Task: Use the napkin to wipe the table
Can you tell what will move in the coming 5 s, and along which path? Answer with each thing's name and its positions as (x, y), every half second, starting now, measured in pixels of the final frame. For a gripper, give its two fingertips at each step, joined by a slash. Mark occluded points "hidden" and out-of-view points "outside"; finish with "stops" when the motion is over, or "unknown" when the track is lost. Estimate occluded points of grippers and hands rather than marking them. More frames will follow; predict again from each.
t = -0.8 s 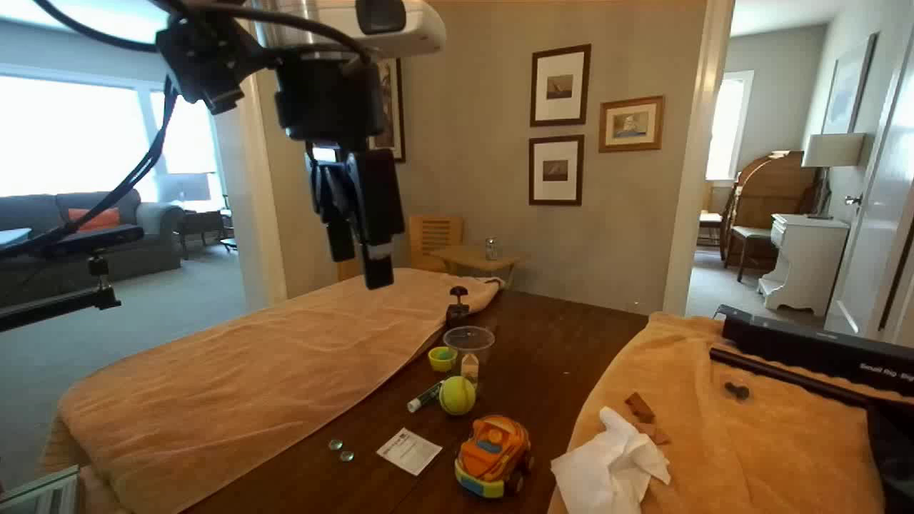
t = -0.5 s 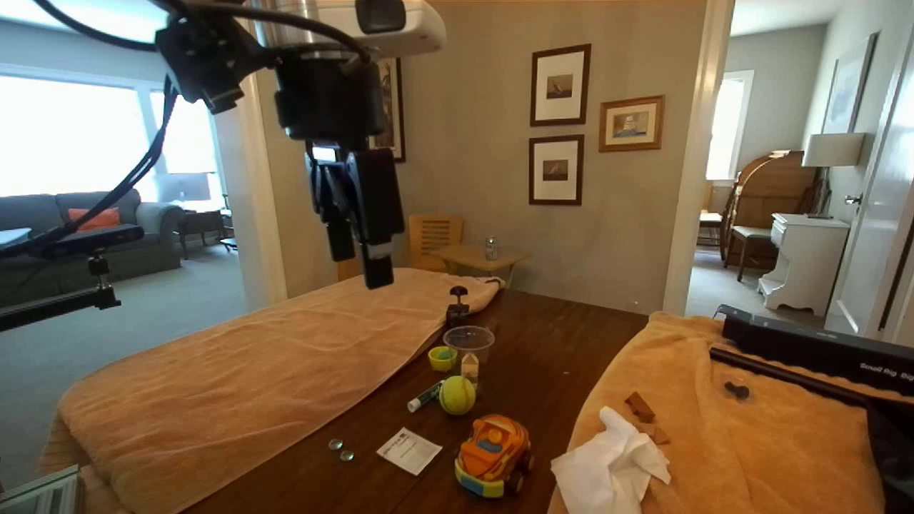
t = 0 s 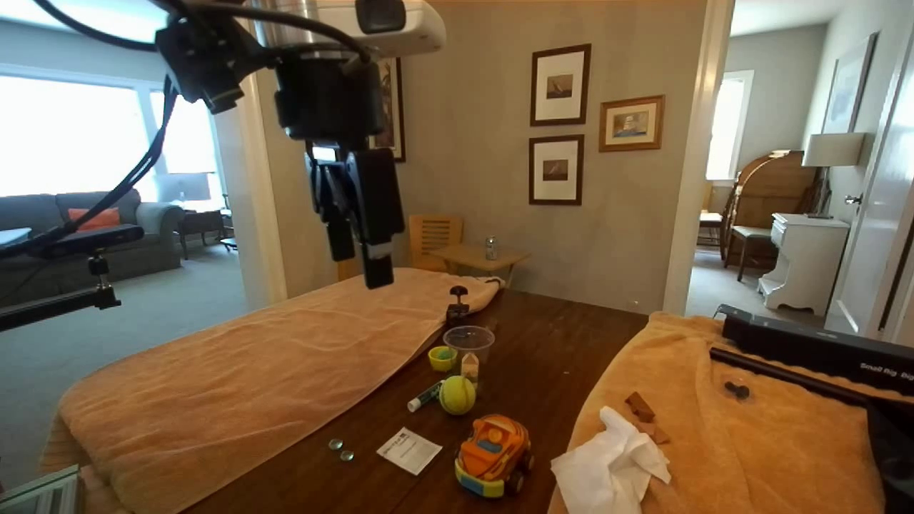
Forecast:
gripper: (382, 284)/(349, 261) (437, 314)/(408, 283) (522, 349)/(486, 317) (584, 384)/(550, 345) (607, 408)/(589, 363) (618, 452)/(610, 402) (604, 471)/(600, 421) (609, 484)/(600, 434) (616, 505)/(607, 467) (622, 472)/(618, 462) (598, 461)/(597, 460)

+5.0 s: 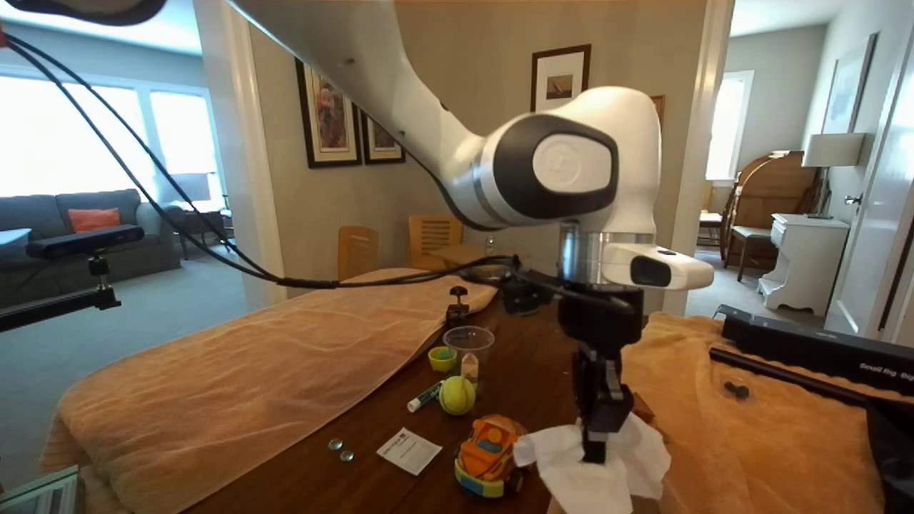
white paper napkin: (597, 463) (446, 460) (348, 491) (233, 507) hidden hidden hidden hidden hidden hidden (450, 508)
gripper: (598, 461)/(597, 460) (437, 451)/(437, 450) (354, 510)/(354, 508) outside outside outside outside outside outside outside outside/(441, 467)

